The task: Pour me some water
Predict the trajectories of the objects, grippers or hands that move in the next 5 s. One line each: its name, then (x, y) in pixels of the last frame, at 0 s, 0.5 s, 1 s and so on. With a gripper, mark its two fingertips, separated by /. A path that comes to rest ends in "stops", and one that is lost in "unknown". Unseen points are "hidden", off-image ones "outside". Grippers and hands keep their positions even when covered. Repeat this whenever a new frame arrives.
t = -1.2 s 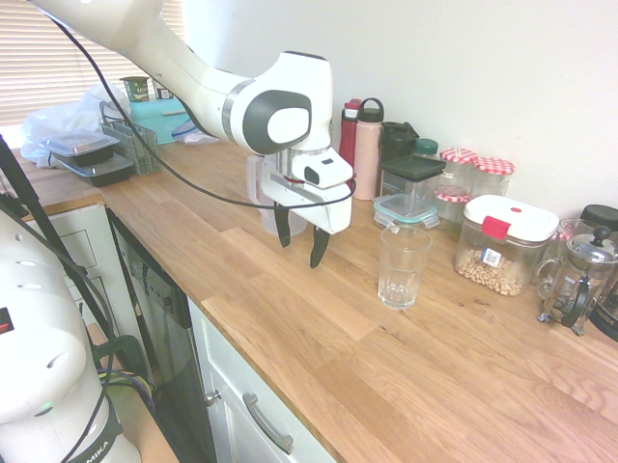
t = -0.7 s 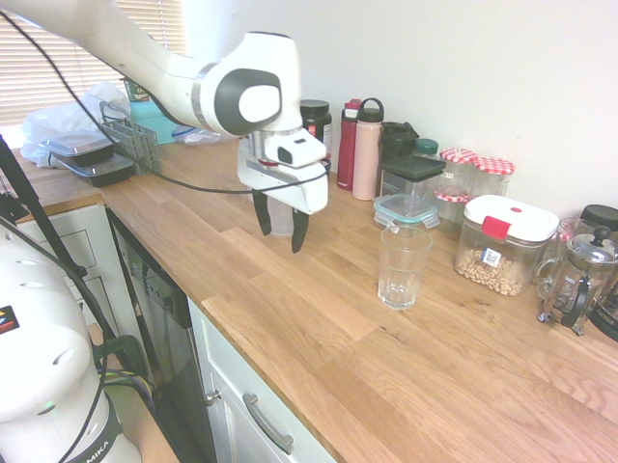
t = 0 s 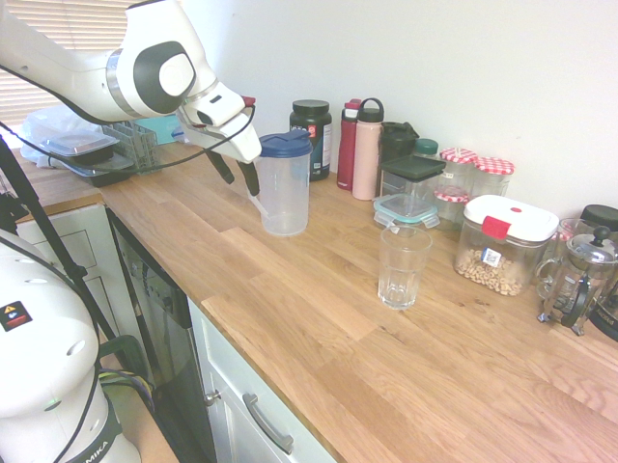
clear pitcher with blue lid: (283, 182) (283, 182) (283, 182) (283, 181) (284, 180) (285, 189) (299, 235) (357, 288) (401, 258) stops
gripper: (256, 192)/(232, 182) (274, 180)/(250, 172) (275, 180)/(254, 173) (271, 179)/(259, 175) (266, 177)/(264, 177) (263, 181)/(261, 181) (272, 201)/(269, 200) (359, 294)/(353, 292) (400, 218)/(395, 217) (401, 204)/(396, 203) (412, 196)/(407, 196)

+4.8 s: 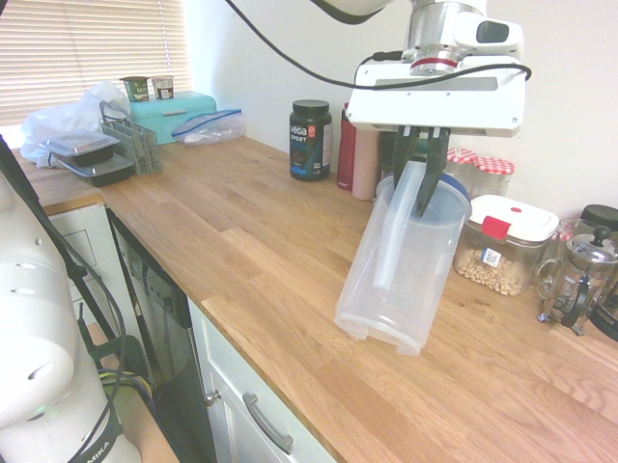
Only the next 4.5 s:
clear pitcher with blue lid: (403, 258) (391, 258) (404, 236) (419, 248) (410, 239) (370, 248) (309, 208) (276, 179) (279, 179) (282, 179)
gripper: (413, 200)/(407, 200) (402, 199)/(397, 199) (417, 177)/(412, 177) (419, 215)/(414, 214) (411, 215)/(406, 214) (377, 234)/(372, 233) (273, 189)/(270, 188) (259, 172)/(257, 171) (264, 166)/(262, 165) (267, 171)/(265, 170)

